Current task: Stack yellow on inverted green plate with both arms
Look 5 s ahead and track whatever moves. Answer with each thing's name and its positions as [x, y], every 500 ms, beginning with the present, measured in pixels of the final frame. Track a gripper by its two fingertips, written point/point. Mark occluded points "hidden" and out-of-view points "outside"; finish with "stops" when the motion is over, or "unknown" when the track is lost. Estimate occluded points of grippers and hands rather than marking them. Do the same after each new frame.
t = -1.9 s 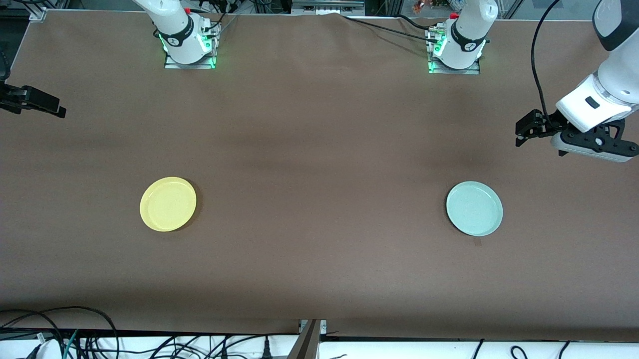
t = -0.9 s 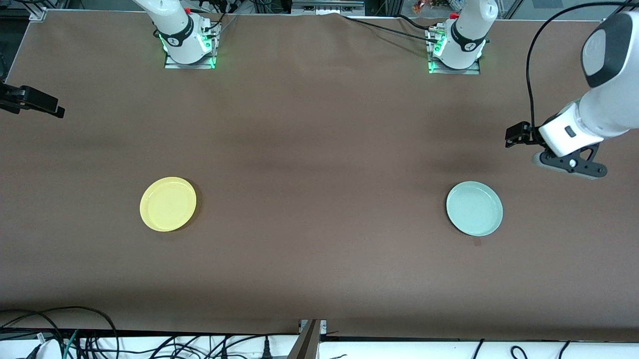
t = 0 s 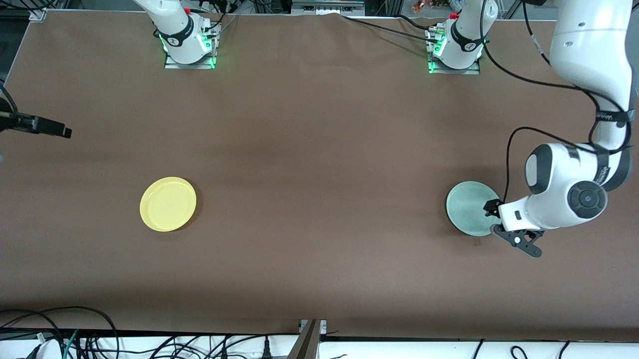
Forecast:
yellow plate: [168, 203] [168, 203] [168, 203] [168, 203] [168, 203] [166, 208] [164, 212] [165, 211] [166, 210] [160, 209] [154, 209]
pale green plate: [474, 208] [472, 207] [470, 206] [468, 216] [448, 213] [423, 189] [399, 164] [386, 164] [373, 164] [363, 160] [353, 157]
robot's left gripper: [488, 214]/[514, 230] [481, 217]/[502, 233] [486, 223]/[491, 228] [492, 235]/[493, 236] [475, 235]/[475, 236] [437, 198]/[438, 198] [399, 169]/[399, 169] [379, 162]/[379, 162] [369, 158]/[369, 158] [362, 155]/[363, 155] [344, 149]/[354, 151]
robot's right gripper: [32, 129]/[68, 134] [67, 161]/[98, 166] [100, 187]/[127, 193] [123, 200]/[146, 206] [129, 201]/[151, 208] [137, 201]/[154, 206] [146, 203]/[148, 203] [149, 202]/[150, 202] [149, 202]/[149, 202] [139, 204]/[140, 204] [136, 205]/[136, 205]

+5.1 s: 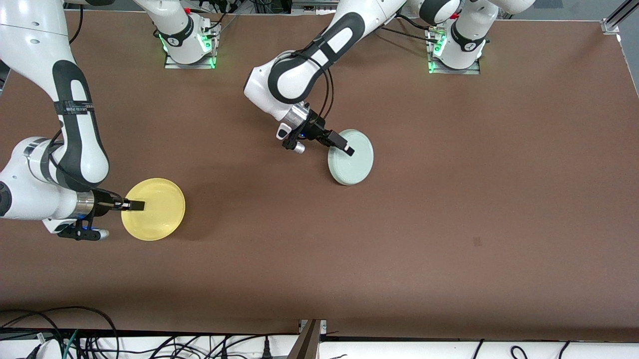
yellow plate: [153, 209] [156, 206] [160, 204] [159, 203] [159, 203] [159, 203] [159, 203] [159, 203] [163, 202] [213, 198] [262, 193]
pale green plate: [350, 157] [335, 159] [326, 160] [324, 163] [322, 164] [320, 165] [319, 166] [319, 169] stops
robot's left gripper: [341, 150]/[353, 153] [322, 154]/[345, 162] [302, 157]/[326, 166] [296, 163]/[320, 172] [295, 167]/[321, 174] [298, 167]/[323, 174] [295, 167]/[320, 173] [287, 169]/[313, 175] [293, 170]/[320, 176] [350, 183]/[382, 189] [438, 180]/[473, 193]
robot's right gripper: [133, 205]/[133, 205] [132, 204]/[132, 204] [135, 203]/[135, 203] [133, 203]/[133, 203] [133, 203]/[133, 203] [133, 203]/[133, 203] [133, 203]/[133, 203] [133, 202]/[133, 202] [134, 201]/[134, 201] [169, 197]/[169, 197] [225, 192]/[225, 192]

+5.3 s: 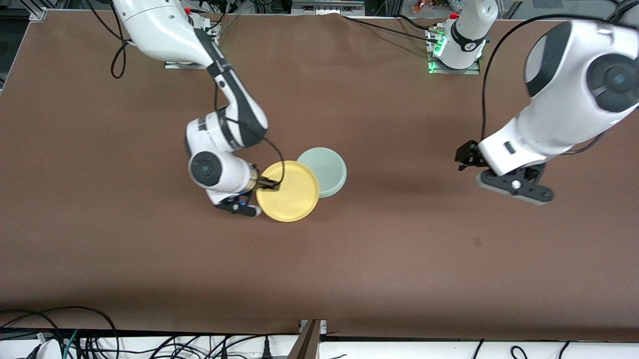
yellow plate: [288, 190] [317, 175] [321, 173] [324, 172] stops
robot's left gripper: [460, 167]/[497, 179] [528, 158]/[570, 164] [540, 144]/[581, 147] [539, 144]/[578, 146] [538, 145]/[578, 148] [537, 145]/[577, 148] [536, 145]/[576, 148] [532, 145]/[573, 149] stops
robot's right gripper: [262, 184]/[262, 184] [294, 170]/[294, 170] [298, 164]/[298, 164] [297, 164]/[298, 165] [289, 165]/[307, 168] [249, 170]/[276, 175] [165, 174]/[196, 179] [97, 153]/[129, 160] [28, 121]/[67, 129] [11, 99]/[52, 107] [18, 103]/[58, 109]

